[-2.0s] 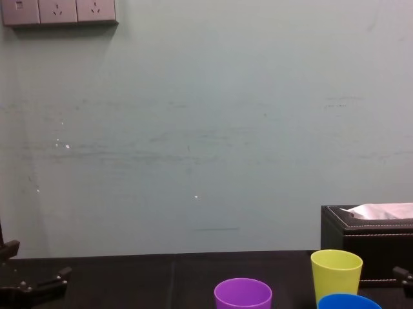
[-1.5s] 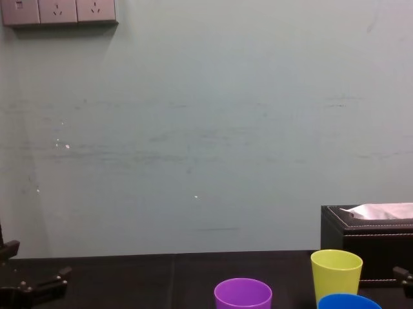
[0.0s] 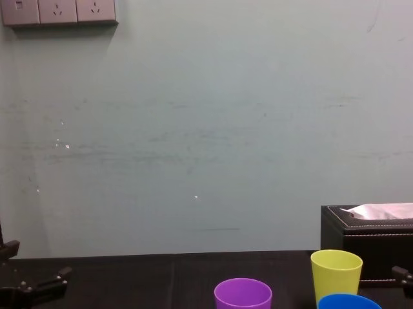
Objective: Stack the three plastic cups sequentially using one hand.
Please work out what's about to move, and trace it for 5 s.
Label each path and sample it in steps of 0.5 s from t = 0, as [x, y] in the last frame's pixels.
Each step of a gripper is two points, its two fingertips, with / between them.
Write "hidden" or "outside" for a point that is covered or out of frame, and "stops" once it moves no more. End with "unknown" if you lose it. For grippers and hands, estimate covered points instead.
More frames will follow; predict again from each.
right gripper: [396, 272]/[412, 256] [401, 297]/[412, 279] outside outside outside outside outside outside outside outside outside

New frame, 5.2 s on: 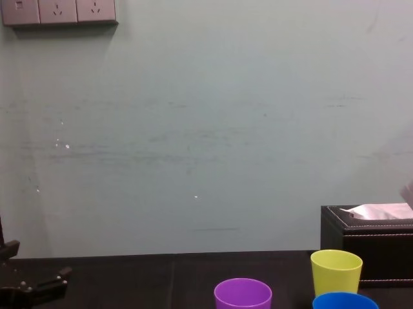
blue plastic cup: [345, 302] [343, 301] [338, 296] [320, 262] [297, 235] [274, 226] [263, 232] [251, 239] [247, 241] [272, 225] [274, 223]
right gripper: outside outside [310, 308]/[336, 307] [291, 271]/[318, 256] [266, 242]/[294, 230] [245, 232]/[273, 220] [234, 239]/[262, 227] [222, 246]/[251, 233] [218, 248]/[247, 235] [245, 232]/[272, 220] [247, 230]/[274, 218]

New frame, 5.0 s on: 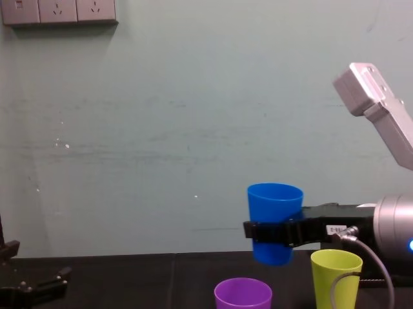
blue plastic cup: [274, 223] [257, 239] [248, 253] [243, 257] [243, 261] [243, 293] stops
right gripper: [247, 230]/[274, 218] [229, 246]/[257, 233] [220, 261]/[249, 246] [215, 265]/[244, 250] [215, 270]/[244, 255] [211, 271]/[254, 250] [218, 267]/[262, 246] [259, 251]/[305, 234] [305, 279]/[354, 263] [322, 295]/[369, 281] [321, 296]/[368, 282]

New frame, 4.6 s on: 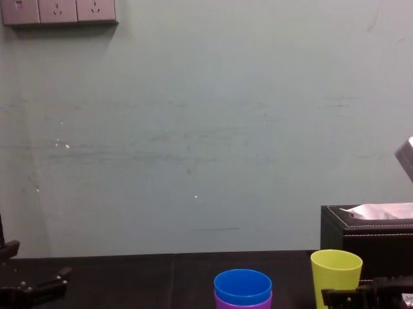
yellow plastic cup: [336, 281] [337, 281] [337, 281] [337, 281] [337, 281] [337, 281] [334, 273] [327, 254] [320, 234] [299, 228] [274, 225]
right gripper: [325, 297]/[370, 283] [320, 296]/[368, 281] [315, 295]/[365, 280] [312, 295]/[362, 279] [313, 296]/[354, 283] [314, 296]/[347, 285] [311, 288]/[344, 276] [305, 268]/[337, 256] [298, 247]/[331, 236] [277, 241]/[308, 230] [252, 238]/[282, 228]

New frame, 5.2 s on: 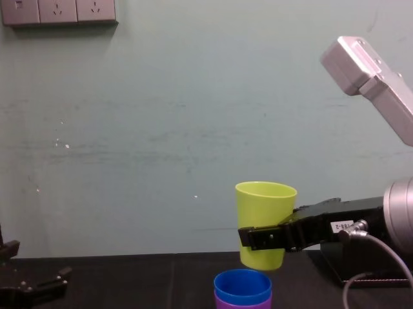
yellow plastic cup: [265, 224] [257, 231] [250, 238] [246, 248] [244, 258] [242, 269] [241, 279] [241, 288] stops
right gripper: [242, 236]/[271, 227] [235, 244]/[265, 233] [228, 251]/[258, 240] [224, 259]/[256, 246] [221, 266]/[256, 250] [219, 273]/[257, 255] [222, 268]/[264, 248] [229, 254]/[276, 233] [279, 223]/[332, 209] [317, 263]/[372, 246] [321, 269]/[376, 252]

